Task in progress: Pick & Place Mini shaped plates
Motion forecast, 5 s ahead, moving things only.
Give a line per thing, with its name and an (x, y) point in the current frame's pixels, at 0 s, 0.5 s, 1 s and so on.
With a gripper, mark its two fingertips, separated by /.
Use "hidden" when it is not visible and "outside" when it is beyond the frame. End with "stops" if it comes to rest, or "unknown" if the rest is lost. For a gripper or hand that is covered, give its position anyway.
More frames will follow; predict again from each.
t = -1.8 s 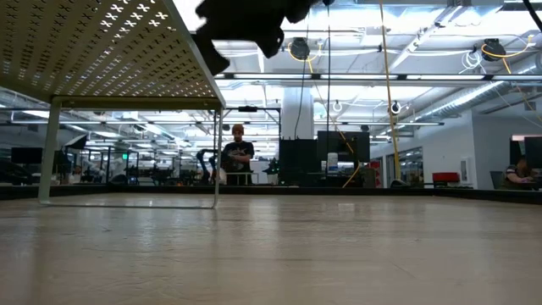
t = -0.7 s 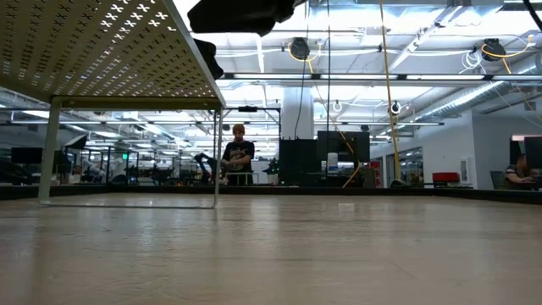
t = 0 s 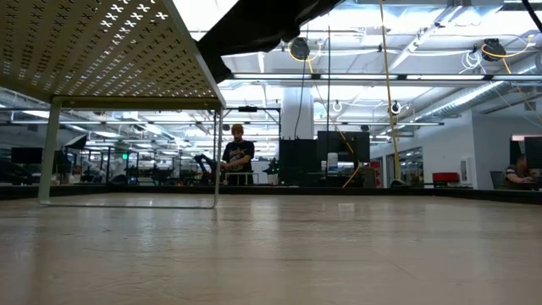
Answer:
dark mini shaped plate: (191, 58) (195, 53) (189, 43) (188, 40) (187, 39) (188, 40) (190, 41) (190, 41) (176, 37) stops
robot's right gripper: (202, 48)/(205, 54) (198, 40)/(198, 41) (192, 25)/(192, 25) (198, 13)/(198, 13) (213, 11)/(213, 11) (217, 14)/(213, 11) outside (249, 57)/(250, 56) (222, 39)/(223, 41) (277, 1)/(275, 5) (383, 42)/(383, 42)

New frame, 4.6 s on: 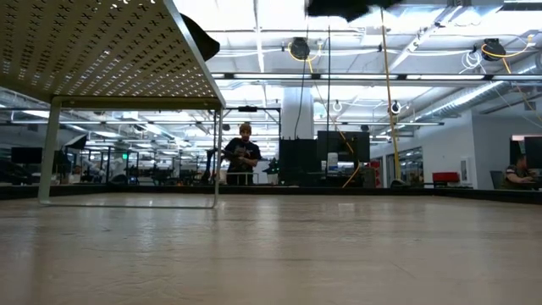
robot's left gripper: (106, 2)/outside (105, 2)/outside outside outside (14, 18)/outside stops
robot's right gripper: (299, 3)/(297, 6) (392, 47)/(392, 47) (407, 43)/(407, 43) (423, 58)/(423, 58) (425, 71)/(425, 71) stops

